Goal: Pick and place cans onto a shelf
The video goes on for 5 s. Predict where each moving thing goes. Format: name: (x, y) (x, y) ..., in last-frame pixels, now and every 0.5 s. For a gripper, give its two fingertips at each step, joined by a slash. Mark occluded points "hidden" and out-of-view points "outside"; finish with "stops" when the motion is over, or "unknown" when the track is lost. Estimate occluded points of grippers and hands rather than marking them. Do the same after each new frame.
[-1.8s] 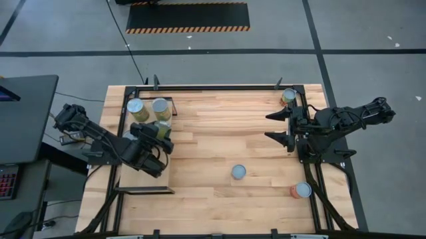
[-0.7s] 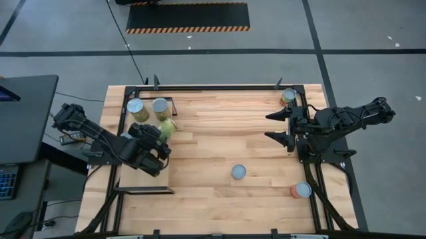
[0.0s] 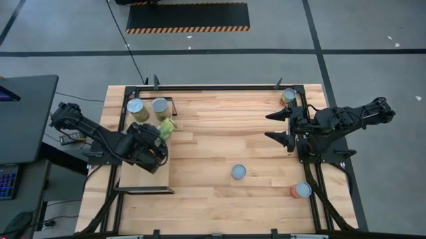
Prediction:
green-labelled can: (166, 129) (166, 129) (167, 129) (168, 129) (180, 136) (202, 150) (230, 169) (233, 170) (233, 170) (229, 169) (225, 169)
short can with blue-grey lid: (238, 172) (238, 172) (238, 172) (238, 172) (238, 172) (239, 172) (244, 173) (248, 173) stops
robot's left gripper: (152, 131)/(165, 142) (153, 131)/(165, 142) (153, 131)/(166, 142) (156, 130)/(168, 141) (161, 131)/(174, 140) (169, 128)/(181, 137) (176, 130)/(187, 140) (189, 134)/(196, 147) (204, 150)/(210, 164) (209, 162)/(218, 173) (217, 157)/(229, 164)
robot's right gripper: (265, 133)/(266, 117) (265, 133)/(266, 117) (265, 133)/(265, 117) (265, 132)/(265, 116) (265, 132)/(265, 116) (265, 131)/(265, 117) (260, 123)/(261, 111) (241, 148)/(242, 140) (235, 164)/(245, 158) (232, 163)/(244, 161) (247, 155)/(258, 152)

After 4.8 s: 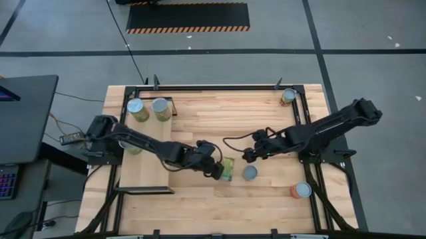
green-labelled can: (226, 169) (224, 169) (221, 169) (221, 168) (219, 168) (215, 155) (202, 137) (178, 139) (171, 142) (172, 145) (173, 147)
green-labelled can: (131, 143) (133, 144) (134, 144) (137, 145) stops
robot's left gripper: (213, 159)/(224, 167) (215, 154)/(228, 160) (214, 153)/(227, 159) (217, 157)/(230, 162) (221, 159)/(233, 165) (223, 152)/(233, 158) (201, 127)/(213, 133) (172, 126)/(185, 134) (169, 131)/(182, 141) (170, 131)/(183, 143) (174, 136)/(186, 148)
robot's right gripper: (242, 157)/(254, 154) (247, 156)/(258, 151) (245, 157)/(257, 153) (241, 159)/(253, 154) (237, 163)/(248, 158) (239, 162)/(249, 157) (230, 160)/(233, 148) (222, 160)/(221, 143) (219, 154)/(220, 139) (179, 149)/(185, 132) (173, 150)/(179, 133)

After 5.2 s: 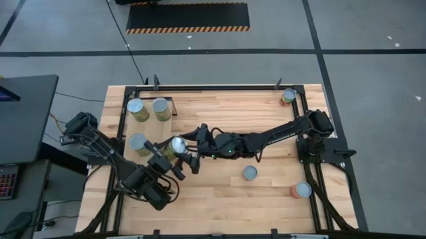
green-labelled can: (174, 148) (179, 147) (185, 146) (187, 147) (173, 139) (164, 141) (167, 147) (164, 147) (154, 144) (148, 144) (157, 154)
robot's left gripper: (176, 136)/(188, 149) (179, 135)/(190, 147) (183, 136)/(195, 151) (186, 137)/(195, 151) (174, 130)/(184, 143) (164, 130)/(176, 141) (165, 138)/(177, 147) (161, 138)/(173, 147) (153, 132)/(163, 142) (147, 130)/(155, 143) (161, 145)/(168, 159)
robot's right gripper: (173, 151)/(179, 135) (175, 150)/(181, 137) (180, 149)/(185, 135) (181, 152)/(186, 138) (192, 141)/(197, 124) (195, 142)/(200, 125) (195, 144)/(201, 127) (195, 142)/(201, 128) (195, 148)/(202, 133) (197, 151)/(202, 136) (197, 152)/(203, 137)

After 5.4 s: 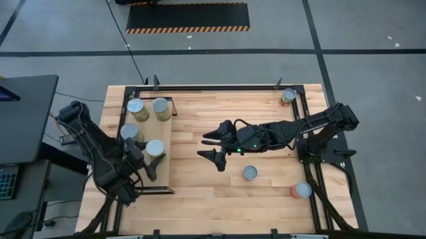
green-labelled can: (156, 152) (153, 153) (151, 154) (148, 155) (151, 155) (153, 148) (156, 142) (157, 138) stops
robot's left gripper: (156, 141)/(165, 153) (153, 140)/(163, 154) (151, 142)/(161, 157) (147, 148)/(155, 162) (150, 150)/(154, 166) (149, 140)/(154, 156) (152, 133)/(156, 149) (154, 131)/(155, 148) (154, 129)/(155, 145) (150, 126)/(152, 142) (142, 123)/(145, 139)

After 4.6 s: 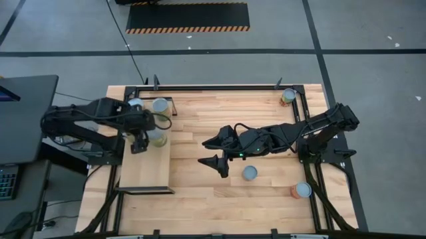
robot's left gripper: (147, 125)/(149, 142) (138, 125)/(141, 140) (131, 118)/(132, 120) (135, 131)/(135, 131) (135, 129)/(135, 129) (134, 133)/(134, 133) (134, 132)/(134, 132) (135, 132)/(135, 132) (136, 132)/(136, 132) (137, 132)/(137, 132) (132, 148)/(132, 148)

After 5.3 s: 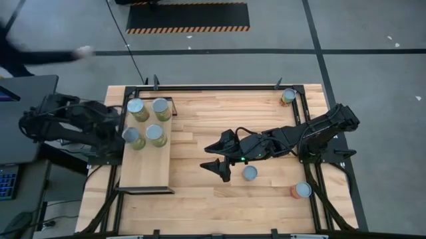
short can with blue-grey lid: (250, 173) (250, 173) (250, 173) (250, 173) (250, 173) (250, 173) (247, 174) (241, 174) (235, 174) stops
robot's left gripper: (126, 142)/(126, 142) (129, 139)/(129, 139) (129, 135)/(129, 135) (127, 132)/(127, 132) (141, 131)/(141, 131) (181, 151)/(181, 152) (205, 170)/(205, 173) (210, 168)/(210, 181) (209, 170)/(211, 183) (221, 167)/(225, 183) (232, 164)/(235, 179)
robot's right gripper: (200, 165)/(205, 150) (200, 165)/(205, 150) (200, 165)/(205, 151) (202, 162)/(208, 147) (237, 166)/(244, 150) (263, 176)/(264, 160) (245, 185)/(244, 170) (251, 180)/(249, 164) (236, 180)/(236, 164) (250, 173)/(251, 157) (255, 171)/(256, 155)

